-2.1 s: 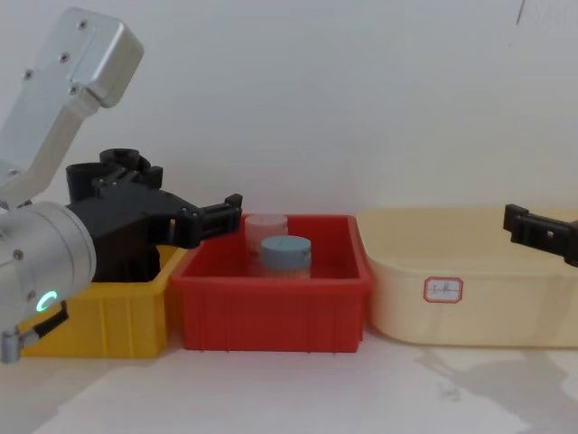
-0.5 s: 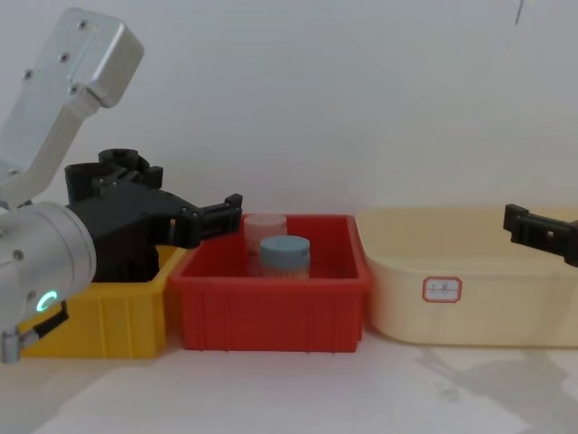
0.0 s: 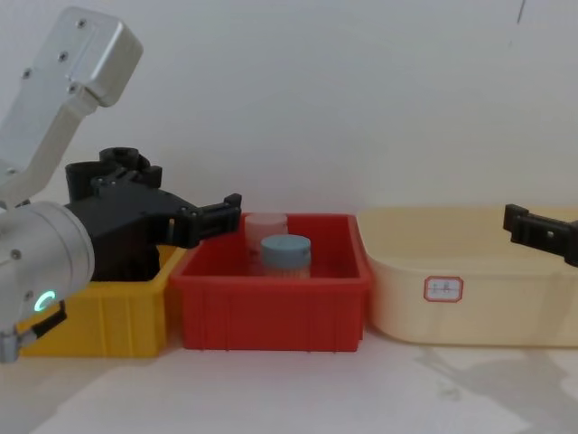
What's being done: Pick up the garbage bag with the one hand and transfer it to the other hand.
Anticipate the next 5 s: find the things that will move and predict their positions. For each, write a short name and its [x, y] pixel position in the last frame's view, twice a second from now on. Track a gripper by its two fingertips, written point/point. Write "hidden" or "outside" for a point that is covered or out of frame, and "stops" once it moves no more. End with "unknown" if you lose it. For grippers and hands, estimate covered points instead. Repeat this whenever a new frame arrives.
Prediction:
black garbage bag roll: [106, 242] [106, 242] [106, 242] [105, 242] [105, 242] [100, 240] [99, 239] [105, 215] [125, 126] [175, 98] [233, 87]
left gripper: [237, 211]/[155, 178] [202, 217]/[117, 184] [145, 220]/[58, 194] [137, 219]/[54, 196] [128, 218]/[50, 198] [120, 216]/[69, 201] [117, 216]/[75, 201] [120, 190]/[78, 175] [137, 90]/[97, 83] [187, 58]/[150, 55] [245, 43]/[212, 43]
right gripper: [508, 219]/[574, 231] [508, 219]/[574, 231] [508, 219]/[574, 231] [508, 219]/[574, 231] [508, 219]/[574, 231] [508, 219]/[574, 231] [508, 219]/[574, 231] [508, 219]/[574, 231] [508, 219]/[574, 231] [473, 209]/[541, 213] [429, 197]/[499, 191]

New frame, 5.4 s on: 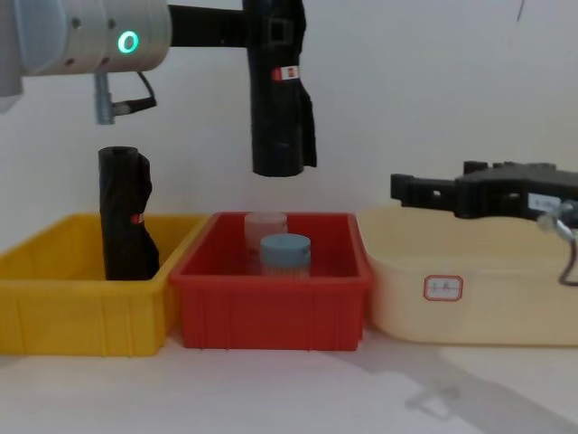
black garbage bag roll: [279, 78] [309, 80] [329, 81] [348, 89] [356, 97] [363, 103] [362, 100] [361, 98] [381, 85] [410, 111] [424, 163]
left gripper: [291, 32]/[261, 33] [321, 32]/[292, 33] [340, 30]/[312, 33] [356, 33]/[329, 38] [364, 40]/[338, 45] [371, 46]/[345, 50] [376, 45]/[347, 50] [380, 44]/[348, 50] [388, 39]/[349, 44] [352, 19]/[305, 24] [287, 67]/[244, 61]
right gripper: [394, 187]/[466, 173] [359, 165]/[431, 153] [347, 161]/[414, 146] [337, 165]/[404, 149] [323, 170]/[389, 158] [312, 174]/[375, 166] [316, 173]/[364, 166] [319, 171]/[353, 166] [337, 156]/[367, 154] [370, 179]/[398, 176] [396, 227]/[422, 221]

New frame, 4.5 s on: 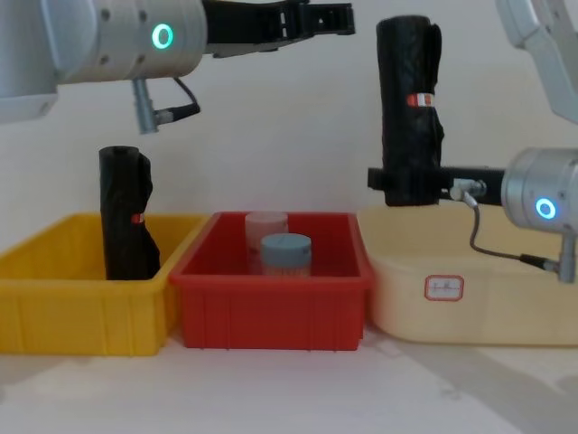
black garbage bag roll: [410, 111] [424, 163] [424, 247] [472, 269] [464, 269] stops
toothpick jar with blue lid: [285, 278] [285, 278] [285, 278] [285, 278] [285, 278] [285, 278] [285, 278] [285, 278] [288, 277] [301, 277] [314, 277]
left gripper: [352, 19]/[305, 24] [287, 67]/[244, 61] [251, 97]/[211, 93] [240, 108]/[200, 104] [237, 111]/[197, 107] stops
right gripper: [370, 179]/[398, 176] [396, 227]/[422, 221] [407, 246]/[456, 231] [403, 246]/[462, 231] [376, 236]/[434, 222] [322, 204]/[372, 193] [282, 212]/[329, 199] [251, 234]/[292, 219] [243, 244]/[278, 230] [248, 245]/[282, 230] [253, 246]/[286, 230]

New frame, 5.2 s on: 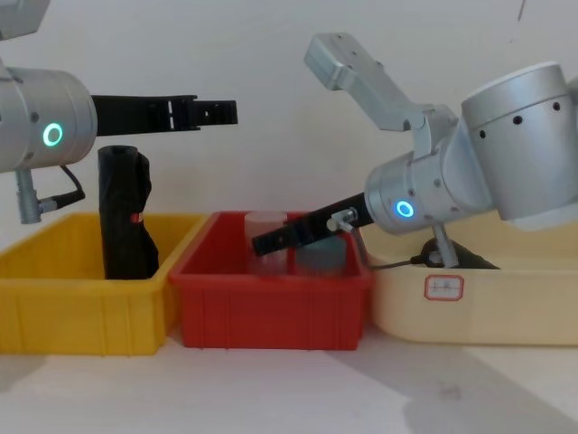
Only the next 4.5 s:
toothpick jar with blue lid: [319, 278] [321, 278] [318, 278] [333, 246] [363, 194] [387, 153] hidden hidden hidden hidden
right gripper: [255, 247]/[288, 231] [266, 260]/[298, 244] [274, 264]/[300, 251] [296, 230]/[318, 220] [328, 173]/[349, 167] [361, 131]/[386, 127] [403, 151]/[445, 140] [444, 171]/[505, 152] [444, 184]/[514, 166] [419, 193]/[490, 179]

